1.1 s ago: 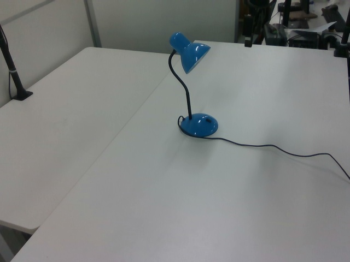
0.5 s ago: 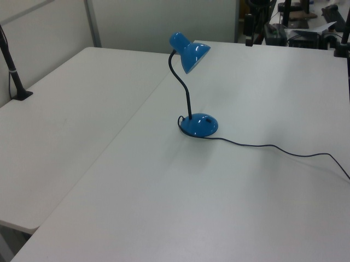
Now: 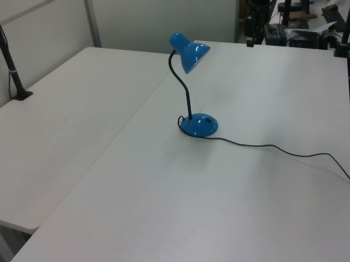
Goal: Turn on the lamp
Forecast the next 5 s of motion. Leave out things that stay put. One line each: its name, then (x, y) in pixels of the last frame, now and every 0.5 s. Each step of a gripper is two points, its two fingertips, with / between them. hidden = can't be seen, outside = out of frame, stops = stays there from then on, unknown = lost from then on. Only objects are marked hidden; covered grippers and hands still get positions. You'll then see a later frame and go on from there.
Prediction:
gripper: (257, 37)/(250, 46) (254, 44)/(254, 44) (253, 48)/(253, 48) (241, 74)/(241, 74) (230, 96)/(230, 97) (217, 105)/(217, 105) (212, 114)/(212, 114) (209, 116)/(209, 116) (206, 118)/(206, 118) (204, 118)/(204, 119) (203, 117)/(202, 117)

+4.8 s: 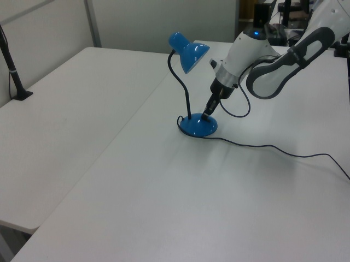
gripper: (204, 118)/(204, 118) (205, 117)/(205, 117) (206, 118)/(206, 118) (207, 119)/(207, 120) (206, 119)/(206, 120) (203, 118)/(203, 118) (211, 116)/(210, 116) (238, 98)/(238, 98) (258, 73)/(258, 73) (261, 50)/(258, 58) (264, 42)/(257, 53)

